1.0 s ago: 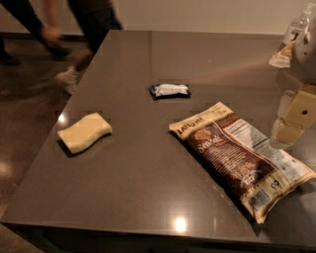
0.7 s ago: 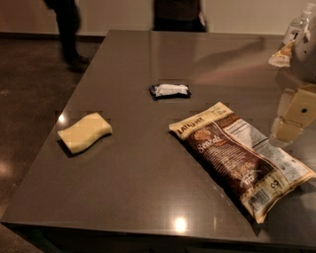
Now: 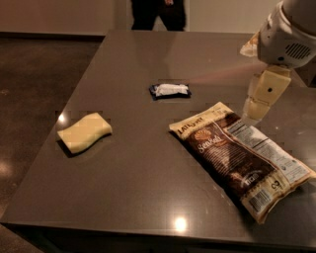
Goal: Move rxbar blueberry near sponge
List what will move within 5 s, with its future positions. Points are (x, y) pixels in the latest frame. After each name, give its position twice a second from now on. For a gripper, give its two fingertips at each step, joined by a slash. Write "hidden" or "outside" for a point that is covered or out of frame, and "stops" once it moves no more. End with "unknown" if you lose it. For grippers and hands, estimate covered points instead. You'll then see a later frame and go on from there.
blue and white RXBAR snack bar: (170, 91) (170, 91) (170, 91) (170, 91) (170, 91) (170, 91) (170, 91) (169, 89) (161, 88) (146, 93) (127, 100)
robot gripper with yellow fingers: (248, 123)/(242, 53) (224, 105)/(222, 46) (206, 99)/(206, 47) (193, 99)/(194, 52) (184, 101)/(186, 57) (178, 104)/(179, 64) (172, 102)/(171, 73) (168, 96)/(168, 80) (161, 95)/(160, 83) (146, 100)/(144, 87) (129, 107)/(126, 93)

